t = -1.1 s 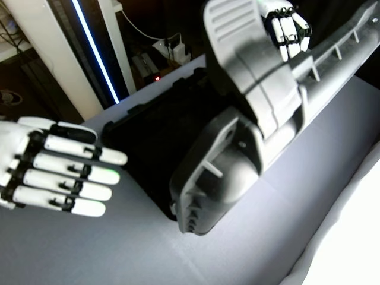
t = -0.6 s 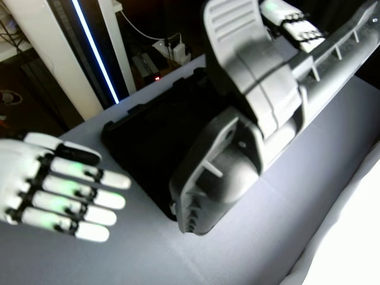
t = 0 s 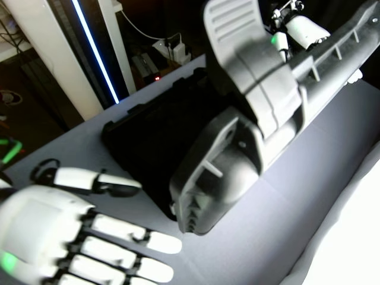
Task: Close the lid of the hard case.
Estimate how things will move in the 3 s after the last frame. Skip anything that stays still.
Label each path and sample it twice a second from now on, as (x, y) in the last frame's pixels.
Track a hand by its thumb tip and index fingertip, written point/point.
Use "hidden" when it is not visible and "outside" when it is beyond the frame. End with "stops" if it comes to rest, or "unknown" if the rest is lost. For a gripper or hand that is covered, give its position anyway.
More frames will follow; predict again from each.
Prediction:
black hard case: (236, 120) (224, 115) (211, 110) (199, 108) (190, 113) (189, 120) (192, 134)
left robot hand: (140, 188)/(180, 245) (138, 175)/(183, 226) (136, 162)/(186, 207) (134, 152)/(184, 190) (128, 148)/(172, 179) (112, 153)/(149, 189) (90, 153)/(115, 190)
right robot hand: (287, 68)/(334, 83) (284, 61)/(328, 81) (280, 54)/(323, 79) (271, 45)/(312, 76) (255, 37)/(297, 73) (246, 53)/(289, 71) (247, 49)/(298, 53)

